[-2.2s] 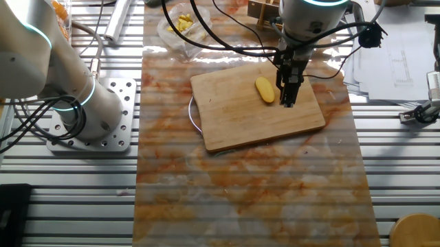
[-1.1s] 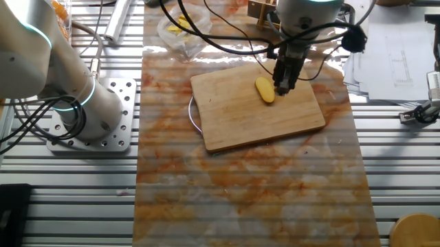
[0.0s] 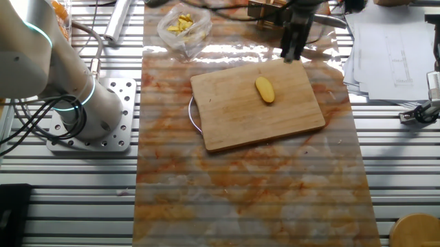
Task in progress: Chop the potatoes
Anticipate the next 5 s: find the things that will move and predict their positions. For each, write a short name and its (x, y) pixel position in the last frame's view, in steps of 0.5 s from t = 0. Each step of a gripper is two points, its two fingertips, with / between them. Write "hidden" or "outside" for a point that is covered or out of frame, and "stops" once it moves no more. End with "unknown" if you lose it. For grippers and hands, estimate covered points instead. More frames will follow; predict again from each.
gripper: (288, 60)/(288, 60) (287, 60)/(287, 60) (288, 60)/(288, 60) (289, 60)/(289, 60) (291, 39)/(291, 39) (294, 10)/(294, 10) outside (297, 2)/(297, 4) (296, 8)/(295, 13) (296, 8)/(296, 8) (295, 8)/(295, 8)

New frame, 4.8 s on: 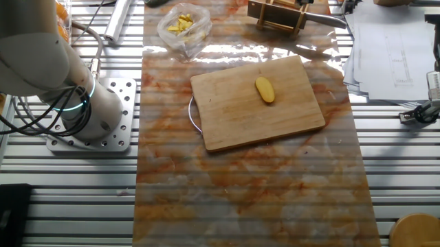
gripper: (296, 8)/(296, 8) (296, 7)/(296, 9) (290, 7)/(289, 12) (285, 8)/(283, 14) (283, 11)/(282, 16) (282, 16)/(281, 21) (282, 18)/(280, 23) (281, 20)/(280, 25) stops

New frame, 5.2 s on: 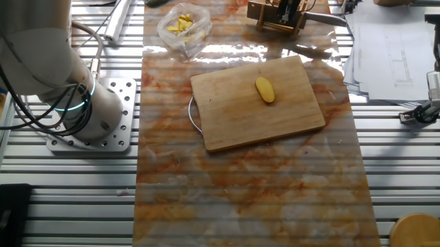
steel cleaver: (292, 15) (292, 14) (293, 9) (297, 5) (304, 2) (304, 14) (299, 34) (293, 42) (287, 48) (285, 51) (280, 56)
gripper: (280, 24)/(280, 25) (280, 22)/(280, 22) (282, 16)/(282, 16) (286, 11)/(286, 11) (292, 9)/(292, 9) (290, 28)/(290, 28) (283, 49)/(283, 49) (272, 59)/(272, 59) (272, 59)/(272, 59) (272, 59)/(272, 59) (268, 67)/(268, 68)

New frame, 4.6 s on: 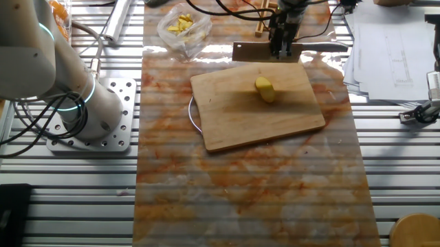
steel cleaver: (285, 51) (279, 58) (277, 61) (275, 64) (274, 66) (274, 67) (274, 69) (274, 70) (273, 70) (271, 71) (269, 72)
gripper: (272, 59)/(272, 59) (268, 67)/(268, 68) (265, 71)/(265, 71) (265, 73)/(265, 73) (264, 74)/(264, 75) (263, 75)/(263, 76) (263, 77)/(263, 77) (264, 77)/(264, 78) (264, 77)/(264, 78) (261, 79)/(261, 79) (259, 80)/(259, 80)

